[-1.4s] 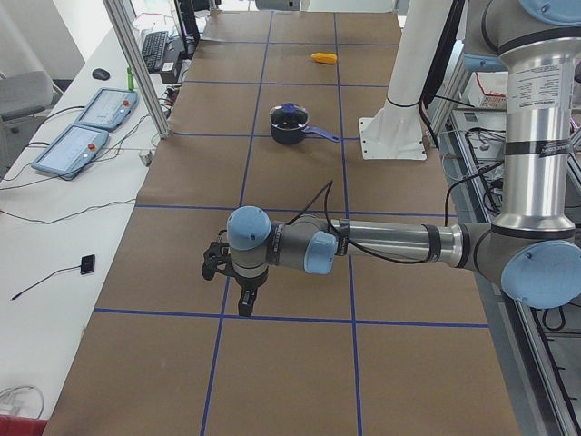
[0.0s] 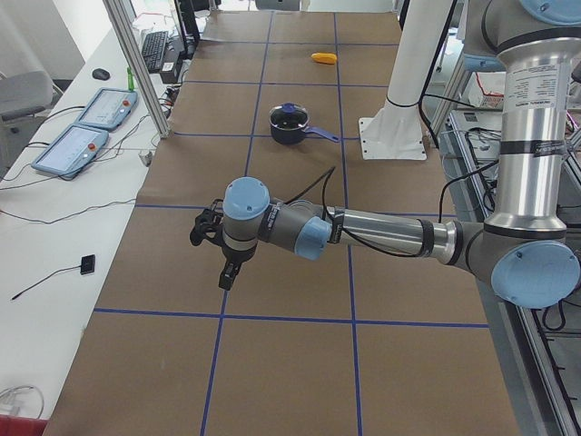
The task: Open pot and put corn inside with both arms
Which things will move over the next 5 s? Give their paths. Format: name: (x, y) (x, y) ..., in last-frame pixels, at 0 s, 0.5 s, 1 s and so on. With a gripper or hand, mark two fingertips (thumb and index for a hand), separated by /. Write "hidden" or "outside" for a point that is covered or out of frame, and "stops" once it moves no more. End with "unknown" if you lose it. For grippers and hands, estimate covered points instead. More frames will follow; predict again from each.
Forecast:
human hand on the right: outside outside outside outside outside (489, 102)/(491, 108) (496, 127)/(498, 134) (504, 156)/(506, 163) (511, 180)/(512, 188) outside outside
robot's left gripper: (229, 285)/(243, 256) (217, 266)/(236, 241) (217, 214)/(233, 192) (239, 159)/(247, 139) (276, 122)/(279, 106) (289, 114)/(290, 100) (293, 116)/(293, 103) (292, 116)/(292, 102) (290, 115)/(291, 102) (288, 117)/(289, 104) (288, 117)/(288, 108)

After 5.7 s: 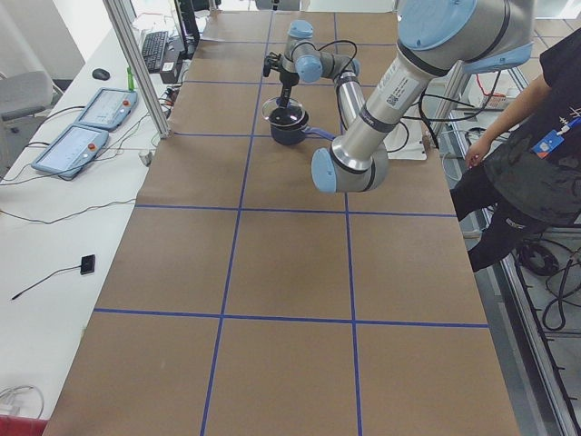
glass lid with blue knob: (282, 110) (271, 143) (272, 183) (281, 226) (289, 269) (290, 274) stops
robot's left gripper: (282, 112)/(284, 102) (267, 138)/(274, 128) (260, 191)/(271, 179) (275, 248)/(288, 236) (283, 270)/(295, 257) (281, 276)/(295, 261) (272, 277)/(287, 255) (246, 291)/(261, 264) (242, 297)/(254, 266) (241, 290)/(252, 259) (240, 290)/(252, 259)
robot's right gripper: (275, 12)/(273, 6) (275, 13)/(273, 6) (275, 13)/(274, 6) (275, 13)/(274, 6) (275, 13)/(274, 6) (275, 14)/(274, 7) (275, 14)/(274, 7) (275, 19)/(275, 12) (288, 27)/(289, 21) (308, 40)/(309, 33) (315, 52)/(315, 43)

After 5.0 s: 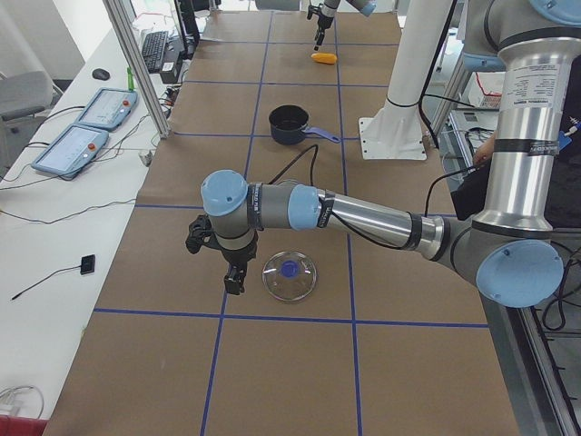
yellow corn cob: (324, 58) (322, 58) (320, 57) (317, 57) (299, 71) (281, 86) (277, 99) (281, 111) (286, 123) (288, 127) (288, 127)
robot's left gripper: (240, 290)/(252, 259) (241, 290)/(252, 259) (240, 290)/(252, 259) (245, 294)/(255, 263) (254, 301)/(260, 269) (255, 303)/(261, 270) (255, 303)/(261, 271) (256, 303)/(261, 271) (256, 304)/(262, 272) (254, 305)/(261, 272) (252, 308)/(261, 276)
robot's right gripper: (315, 52)/(315, 43) (317, 60)/(318, 51) (319, 66)/(319, 61) (313, 63)/(313, 60) (293, 66)/(294, 63) (270, 84)/(271, 81) (268, 115)/(271, 112) (271, 121)/(276, 114) (247, 95)/(253, 86) (236, 45)/(238, 35) (258, 21)/(256, 12)

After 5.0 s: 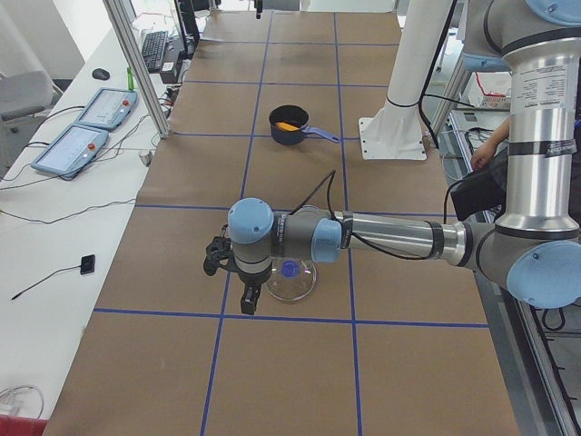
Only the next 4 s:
human hand on the left: (481, 167)/(475, 170) (481, 167)/(475, 170) (482, 167)/(475, 170) (482, 167)/(475, 169) (481, 166)/(475, 168) (480, 165)/(474, 167) (477, 151)/(471, 156) (473, 130)/(468, 134) (471, 106)/(465, 111)
robot's left gripper: (252, 308)/(261, 276) (255, 312)/(265, 280) (258, 315)/(267, 283) stops
robot's right gripper: (258, 21)/(256, 12) (282, 15)/(281, 7) stops

